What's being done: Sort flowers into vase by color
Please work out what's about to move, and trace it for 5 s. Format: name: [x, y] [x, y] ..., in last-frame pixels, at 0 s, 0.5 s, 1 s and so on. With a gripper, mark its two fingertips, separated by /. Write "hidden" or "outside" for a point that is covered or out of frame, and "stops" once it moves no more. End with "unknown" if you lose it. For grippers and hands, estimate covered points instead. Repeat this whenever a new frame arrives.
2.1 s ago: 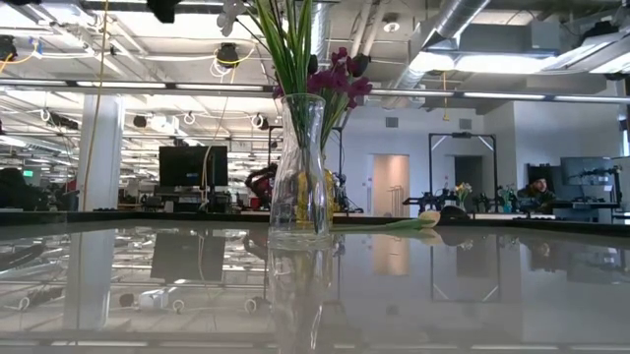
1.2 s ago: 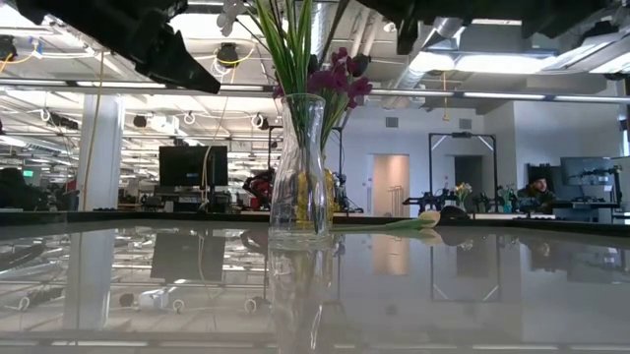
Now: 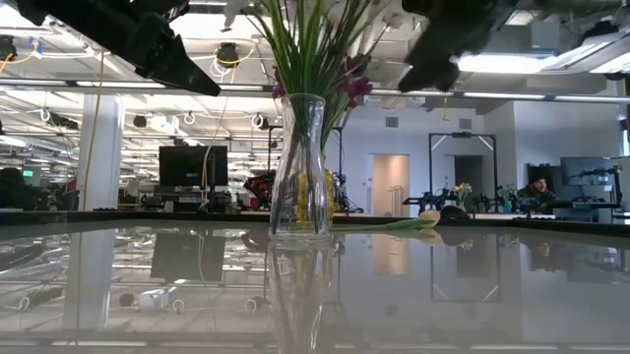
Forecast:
peach tulip: hidden hidden hidden hidden hidden hidden hidden [474, 14] [402, 11] [312, 8] [238, 6]
robot's left gripper: [218, 91]/[219, 91] [218, 92]/[219, 91] [222, 90]/[221, 87] [237, 107]/[236, 106] [241, 117]/[239, 116] [243, 114]/[241, 113] [239, 75]/[237, 71] outside outside outside outside
robot's right gripper: [404, 64]/[397, 89] [492, 29]/[473, 56] outside/[596, 58] outside outside outside outside [481, 19]/[481, 19] outside outside outside

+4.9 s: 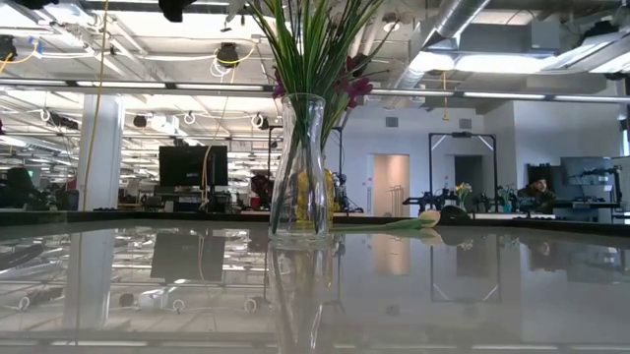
peach tulip: [240, 5] [231, 8] [232, 10] [233, 8] [229, 5] [227, 4] [227, 4] [226, 4] [231, 6] [233, 6] [237, 8]

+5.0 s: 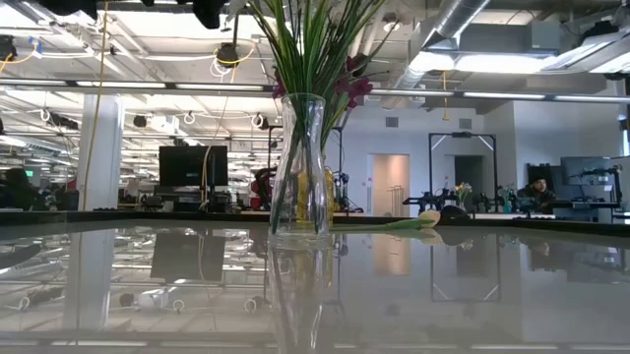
clear glass vase: [300, 170] [300, 170] [300, 170] [300, 170] [300, 170] [300, 170] [300, 170] [300, 170] [300, 170] [322, 170] [333, 170]
white flower bunch with grassy leaves: [289, 64] [289, 64] [289, 64] [289, 64] [289, 64] [289, 64] [289, 64] [289, 64] [296, 63] [326, 62] [338, 61]
white flower bunch with grassy leaves: [323, 64] [323, 64] [323, 64] [323, 64] [323, 64] [323, 64] [323, 64] [323, 64] [325, 64] [343, 64] [351, 64]
peach tulip: [237, 8] [243, 12] [247, 14] [239, 7] [226, 11] [221, 19] [236, 21] [251, 24] [259, 27] [275, 32] [278, 27]
robot's left gripper: outside outside outside outside outside [242, 0]/[242, 0] outside [278, 5]/[278, 5] [279, 17]/[279, 17] [300, 28]/[300, 27] [293, 10]/[293, 10]

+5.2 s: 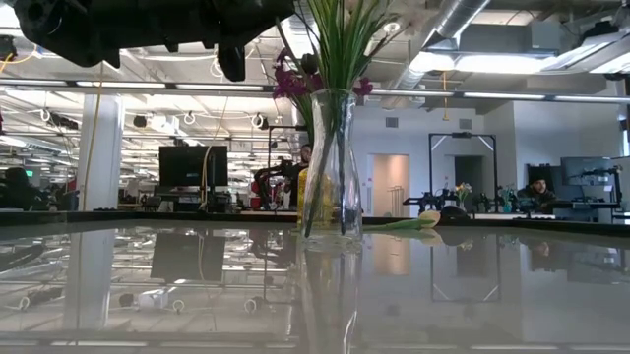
clear glass vase: [333, 170] [330, 171] [327, 171] [324, 171] stops
white flower bunch with grassy leaves: [337, 61] [333, 61] [330, 61] [327, 62] stops
white flower bunch with grassy leaves: [351, 64] [349, 64] [347, 64] [343, 64] [336, 65] stops
peach tulip: [276, 22] [278, 26] [286, 35] [296, 46] [297, 54] [291, 54] [285, 54] [292, 63] [300, 73] stops
robot's left gripper: [292, 7]/[292, 7] [292, 26]/[292, 26] [307, 29]/[307, 29] [315, 39]/[315, 39] [315, 52]/[315, 47] [288, 79]/[286, 69] [262, 63]/[254, 54] [236, 59]/[218, 50] [231, 68]/[225, 66] [209, 49]/[208, 48] [208, 90]/[208, 90]
robot's right gripper: outside outside outside outside outside outside outside outside outside outside [440, 118]/[433, 119]

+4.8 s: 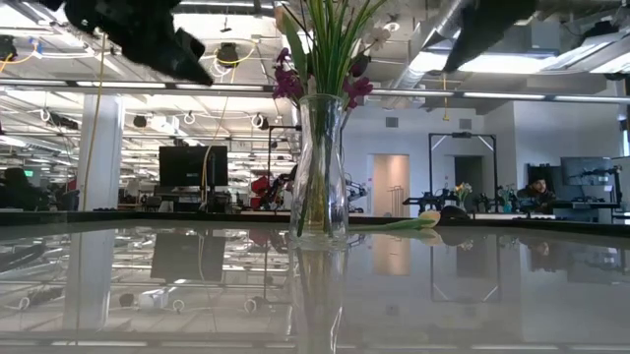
cream tulip: [386, 224] [386, 224] [387, 225] [439, 227] [519, 200] [581, 181] [569, 273] [567, 271] [565, 270] [556, 264] [546, 216]
robot's left gripper: [210, 78]/[210, 78] [206, 86]/[206, 86] [210, 83]/[210, 83] [214, 83]/[214, 83] [212, 81]/[212, 81] [220, 70]/[220, 70] [220, 67]/[220, 67] [220, 69]/[220, 69] [217, 79]/[217, 79] [213, 85]/[213, 85] [214, 83]/[214, 83]
robot's right gripper: [452, 58]/[445, 68] [408, 184]/[402, 180] [378, 224]/[373, 218] [408, 235]/[408, 235] [484, 188]/[484, 188] [561, 174]/[556, 173] outside/[602, 200] [601, 168]/outside [612, 226]/outside [581, 255]/outside [567, 226]/[568, 226]

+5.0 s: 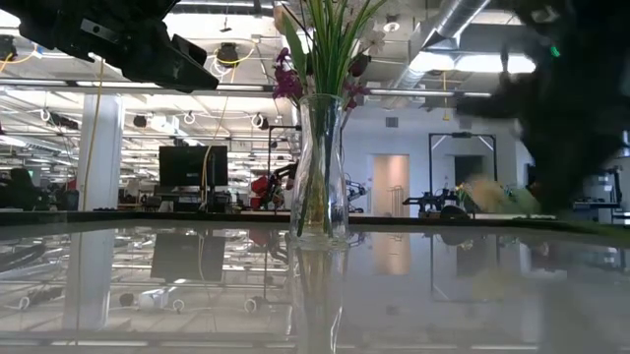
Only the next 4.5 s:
cream tulip: [546, 216] [484, 31] [479, 30] [512, 6] hidden hidden [365, 18] [361, 24] [356, 36] [353, 46]
robot's left gripper: [214, 83]/[214, 83] [215, 83]/[215, 83] [228, 55]/[227, 55] [237, 34]/[237, 34] [242, 40]/[242, 40] [240, 47]/[240, 47] [240, 47]/[240, 47] [240, 47]/[240, 47] [240, 47]/[240, 47] [238, 53]/[238, 53]
robot's right gripper: [567, 226]/[568, 226] [461, 8]/[461, 8] outside outside outside outside outside outside [364, 15]/[364, 15] [362, 24]/[362, 28]

